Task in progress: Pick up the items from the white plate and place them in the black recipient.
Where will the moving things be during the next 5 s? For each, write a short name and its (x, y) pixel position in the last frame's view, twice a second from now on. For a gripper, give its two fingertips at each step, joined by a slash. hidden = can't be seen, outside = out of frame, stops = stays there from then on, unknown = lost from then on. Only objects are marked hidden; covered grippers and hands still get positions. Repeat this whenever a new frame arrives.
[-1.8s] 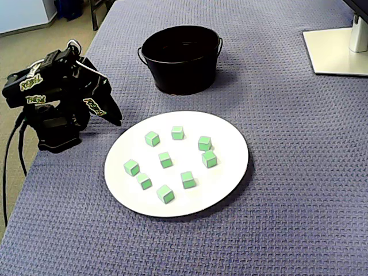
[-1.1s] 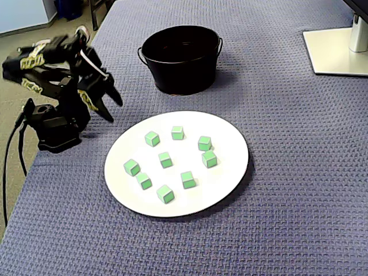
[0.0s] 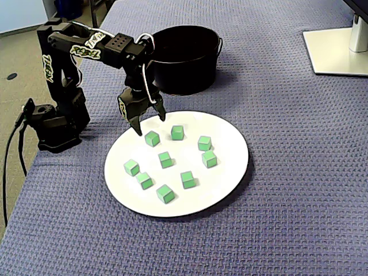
green cube: (152, 139) (152, 139) (152, 139) (160, 53) (172, 18) (183, 45) hidden hidden hidden hidden hidden
green cube: (178, 133) (178, 133) (178, 133) (178, 133) (178, 133) (178, 133) (178, 133) (178, 133) (178, 133) (178, 134) (183, 85)
gripper: (142, 138)/(158, 131) (144, 145)/(158, 138) (150, 148)/(152, 147) (160, 88)/(162, 87) (171, 16)/(172, 15) (183, 60)/(186, 56) (185, 52)/(191, 34) (175, 112)/(181, 91) (179, 137)/(187, 116) (177, 147)/(185, 129) (178, 147)/(179, 146)

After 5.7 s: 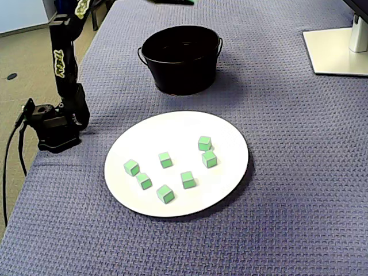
green cube: (190, 0) (192, 40) (191, 59) stops
green cube: (132, 167) (132, 167) (132, 167) (132, 167) (132, 167) (132, 167) (132, 167) (132, 167) (131, 168) (148, 119) (171, 27)
gripper: (194, 5)/(195, 3) (191, 48)/(192, 47) (183, 41)/(202, 21) (168, 94)/(204, 72) (122, 129)/(157, 113) (121, 153)/(151, 137) (116, 170)/(144, 151) (124, 177)/(150, 159) (125, 177)/(127, 176) (138, 144)/(140, 143) (171, 9)/(172, 7)

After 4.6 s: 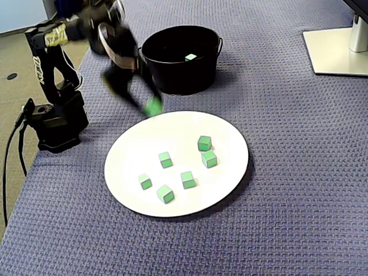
green cube: (152, 107) (175, 7) (181, 64) hidden hidden hidden hidden hidden hidden hidden hidden
green cube: (165, 160) (165, 160) (165, 160) (165, 160) (165, 160) (165, 160) (165, 160) (161, 150) (166, 85) (183, 2) hidden
gripper: (148, 115)/(150, 113) (175, 15)/(176, 13) (175, 61)/(184, 54) (169, 75)/(200, 56) (152, 155)/(184, 145) (154, 163)/(184, 153) (156, 169)/(181, 161) (156, 171)/(158, 170) (161, 66)/(163, 64) (188, 28)/(189, 27) (184, 56)/(193, 45)

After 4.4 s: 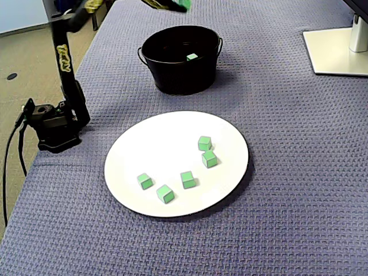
green cube: (205, 143) (205, 143) (205, 143) (205, 143) (205, 143) (200, 140) (190, 115) (180, 79) (171, 49) hidden hidden
gripper: (187, 10)/(188, 9) (181, 63)/(185, 55) (188, 80)/(215, 69) (185, 139)/(211, 150) (193, 145)/(215, 152) (193, 146)/(195, 147) (201, 47)/(203, 45) (174, 15)/(174, 13) (174, 52)/(179, 42) (157, 22)/outside (110, 149)/(142, 135)

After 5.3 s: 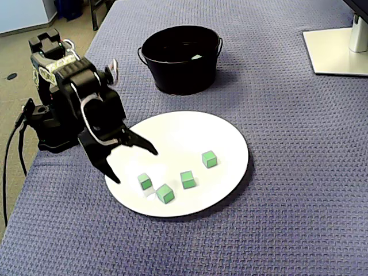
green cube: (144, 181) (144, 181) (144, 181) (141, 183) (153, 109) hidden (187, 48) hidden hidden hidden hidden
gripper: (120, 185)/(152, 172) (129, 195)/(160, 183) (132, 195)/(160, 185) (136, 196)/(142, 194) (144, 153)/(146, 152) outside (184, 51)/(185, 50) (184, 40)/(204, 24) (146, 143)/(162, 161) (151, 189)/(165, 217) (156, 186)/(170, 209)

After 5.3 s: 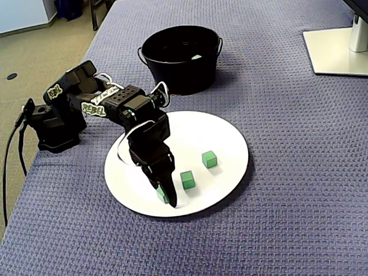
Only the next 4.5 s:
green cube: (166, 194) (156, 124) (147, 53) hidden hidden hidden hidden hidden hidden hidden
gripper: (157, 189)/(166, 202) (158, 190)/(159, 191) (148, 56)/(148, 54) outside (182, 60)/(183, 59) (177, 26)/(188, 10) (145, 62)/(166, 33) (173, 179)/(209, 171) (174, 185)/(209, 176) (178, 190)/(200, 184)

